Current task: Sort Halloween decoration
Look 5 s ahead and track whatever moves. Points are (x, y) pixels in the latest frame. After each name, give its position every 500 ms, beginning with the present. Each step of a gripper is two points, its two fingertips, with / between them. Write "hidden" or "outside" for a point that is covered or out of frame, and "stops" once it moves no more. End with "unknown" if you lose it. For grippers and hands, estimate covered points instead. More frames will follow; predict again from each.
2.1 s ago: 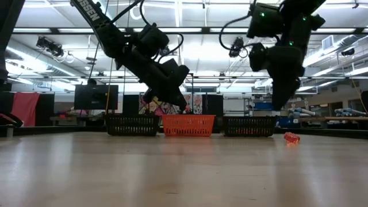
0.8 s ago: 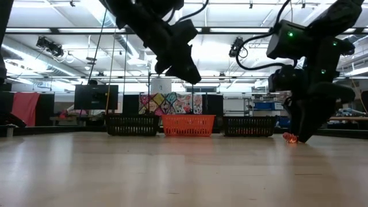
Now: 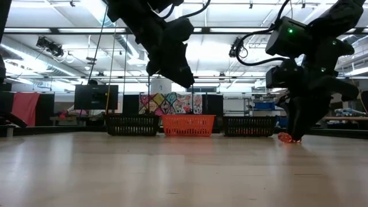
small orange translucent decoration: (294, 139) (272, 117) (260, 111) (251, 110) hidden hidden hidden hidden hidden hidden hidden
small orange translucent decoration: (285, 137) (279, 137) (278, 137) (278, 137) (278, 137) (278, 137) (278, 137) (278, 137) (277, 137) (264, 127) (244, 108)
robot's right gripper: (294, 140)/(290, 140) (277, 120)/(272, 120) (241, 100)/(240, 99) (244, 105)/(245, 104) (245, 102)/(244, 102) (269, 113)/(261, 115) (279, 128)/(268, 128) (283, 140)/(271, 138) (281, 141)/(273, 139) (271, 133)/(267, 132) (239, 108)/(238, 105)

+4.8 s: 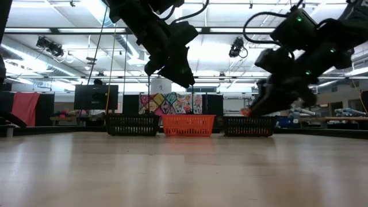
small orange translucent decoration: (246, 112) (241, 103) hidden hidden hidden hidden hidden hidden hidden hidden hidden
robot's left gripper: (188, 85)/(193, 83) (188, 85)/(193, 83) (187, 85)/(193, 83) (187, 76)/(192, 73) (159, 64)/(163, 61) (133, 62)/(137, 57) (109, 61)/(113, 55) (97, 63)/(100, 55) (95, 66)/(97, 58) (98, 53)/(97, 43) (102, 62)/(101, 54)
robot's right gripper: (249, 117)/(246, 115) (242, 106)/(242, 102) (248, 111)/(250, 107) (242, 101)/(245, 96) (242, 58)/(245, 59) (262, 35)/(264, 38) (268, 45)/(270, 49) (280, 41)/(281, 46) (283, 55)/(284, 61) (284, 66)/(286, 71) (283, 78)/(285, 81)

